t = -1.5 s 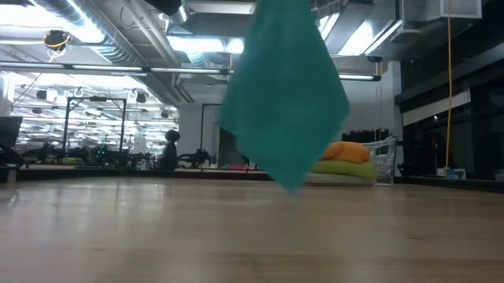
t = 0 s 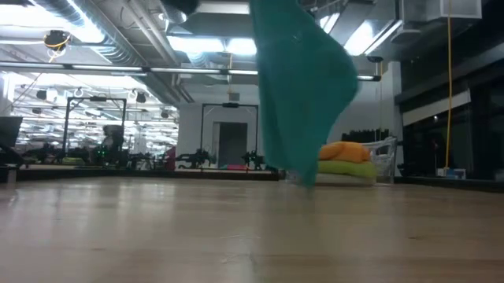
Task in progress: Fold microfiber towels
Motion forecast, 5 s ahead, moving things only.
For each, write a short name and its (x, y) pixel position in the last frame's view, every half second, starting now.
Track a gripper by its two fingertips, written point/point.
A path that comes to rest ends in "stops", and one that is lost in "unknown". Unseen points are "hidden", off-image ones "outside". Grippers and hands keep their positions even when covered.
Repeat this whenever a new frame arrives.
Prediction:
teal microfiber towel: (302, 85) (282, 91) (262, 98) (253, 103) (250, 106) (243, 106) (236, 100) (242, 98) (250, 98) (250, 94) (254, 88)
robot's left gripper: (185, 13)/(187, 10) outside (257, 19)/(275, 12) (257, 32)/(275, 28) (256, 41)/(274, 37) (249, 61)/(265, 57) (223, 95)/(235, 95) (211, 95)/(222, 95) (203, 91)/(204, 91) (180, 23)/(180, 23) outside
robot's right gripper: outside outside outside outside outside outside outside outside outside (331, 19)/(331, 19) (333, 19)/(333, 19)

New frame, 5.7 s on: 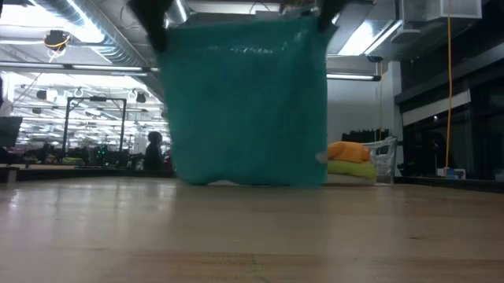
teal microfiber towel: (248, 102) (225, 147) (211, 156) (213, 168) (206, 175) (197, 189) stops
robot's left gripper: (169, 46)/(169, 46) (106, 75)/(106, 75) (31, 112)/(31, 112) (105, 116)/(105, 116) (107, 143)/(107, 144) (114, 140)/(116, 146) (93, 136)/(95, 142) (38, 143)/(36, 150) (66, 100)/(57, 99) (126, 13)/outside (150, 95)/(146, 86)
robot's right gripper: (321, 26)/(321, 26) (352, 95)/(352, 96) (406, 151)/(405, 151) (318, 131)/(318, 131) (316, 148)/(316, 146) (322, 161)/(323, 155) (330, 166)/(327, 162) (426, 169)/(417, 167) (447, 48)/(421, 68) (389, 18)/(377, 42) (333, 53)/(327, 63)

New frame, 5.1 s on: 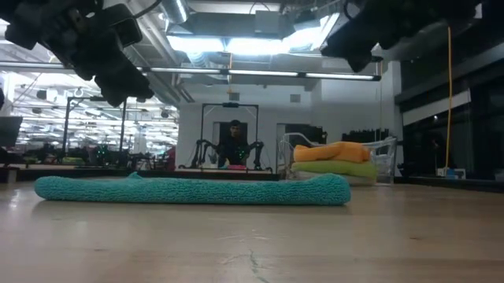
robot's left gripper: (151, 95)/(147, 87) (158, 98)/(155, 91) (164, 95)/(163, 89) (164, 96)/(163, 86) (157, 135)/(156, 127) (153, 158)/(152, 154) (152, 159)/(152, 156) (154, 158)/(155, 155) (135, 171)/(135, 165) (92, 190)/(97, 183) (101, 188)/(104, 181)
robot's right gripper: (328, 44)/(323, 55) (321, 25)/(316, 36) (320, 22)/(315, 34) (314, 58)/(309, 75) (305, 137)/(305, 147) (298, 181)/(298, 181) (304, 187)/(304, 187) stops

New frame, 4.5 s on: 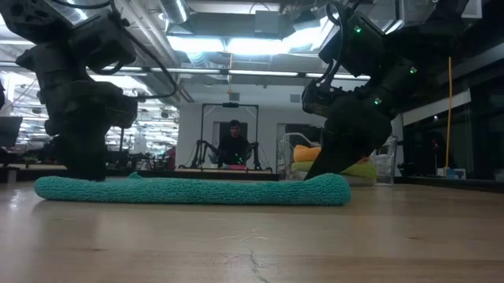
teal microfiber towel: (197, 189) (197, 189) (196, 189) (195, 188) (203, 184) (216, 180) (220, 177) (220, 180) (219, 184) stops
robot's left gripper: (92, 190)/(97, 183) (101, 188)/(104, 181) (103, 184)/(103, 184) (107, 173)/(107, 173) (142, 147)/(142, 147) (145, 147)/(145, 147) (138, 156)/(138, 156) (140, 156)/(141, 155) (138, 156)/(141, 154) (143, 152)/(147, 150) (141, 151)/(144, 152)
robot's right gripper: (304, 187)/(304, 187) (304, 187)/(304, 187) (304, 187)/(304, 187) (300, 183)/(300, 183) (297, 178)/(298, 178) (308, 145)/(308, 145) (308, 146)/(309, 146) (306, 150)/(309, 150) (307, 155)/(310, 157) (279, 133)/(282, 138) (213, 130)/(218, 133)

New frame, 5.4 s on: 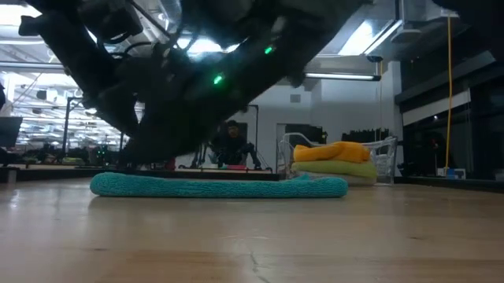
teal microfiber towel: (219, 187) (254, 196) (289, 205) (303, 208) (303, 208) (303, 208) (303, 208) (303, 208) (303, 207) (307, 206) (309, 207)
robot's left gripper: (137, 138)/(141, 139) (134, 142)/(136, 142) (132, 141)/(135, 142) (151, 97)/(145, 87) (157, 97)/(132, 80) (197, 99)/(163, 82) (184, 163)/(142, 166) (199, 203)/(160, 225) (206, 202)/(172, 224) (209, 235)/(188, 255) (186, 246)/(185, 246)
robot's right gripper: (131, 153)/(143, 156) (130, 222)/(144, 218) (374, 214)/(359, 200) (454, 97)/(433, 94) (433, 121)/(415, 117) (386, 131)/(383, 118) (406, 159)/(384, 127) (431, 278)/(388, 202) outside/(385, 219) (382, 268)/(377, 235) (375, 252)/(375, 250)

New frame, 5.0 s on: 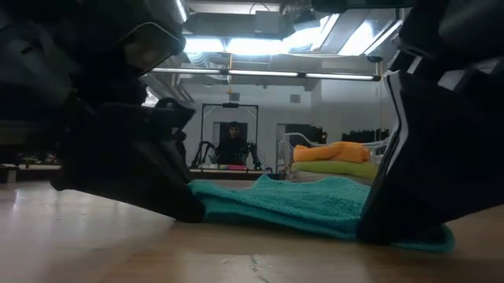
teal microfiber towel: (309, 207) (280, 177) (280, 165) (278, 156) (270, 146) (270, 134) (276, 135) (282, 159) (281, 172) (277, 182) (274, 190)
robot's left gripper: (186, 246)/(185, 246) (142, 204)/(142, 204) (175, 125)/(175, 125) (220, 108)/(220, 108) (235, 93)/(235, 93) (223, 87)/(223, 87) (232, 74)/(232, 74) (252, 101)/(252, 101) (245, 132)/(245, 132) (243, 136)/(242, 138) (230, 97)/(229, 98)
robot's right gripper: (375, 252)/(375, 250) (338, 147)/(338, 147) (319, 109)/(319, 109) (338, 115)/(338, 115) (309, 71)/(309, 71) (282, 57)/(282, 57) (331, 60)/(331, 60) (347, 116)/(347, 116) (336, 130)/(336, 130) (346, 152)/(348, 144) (370, 118)/(373, 108)

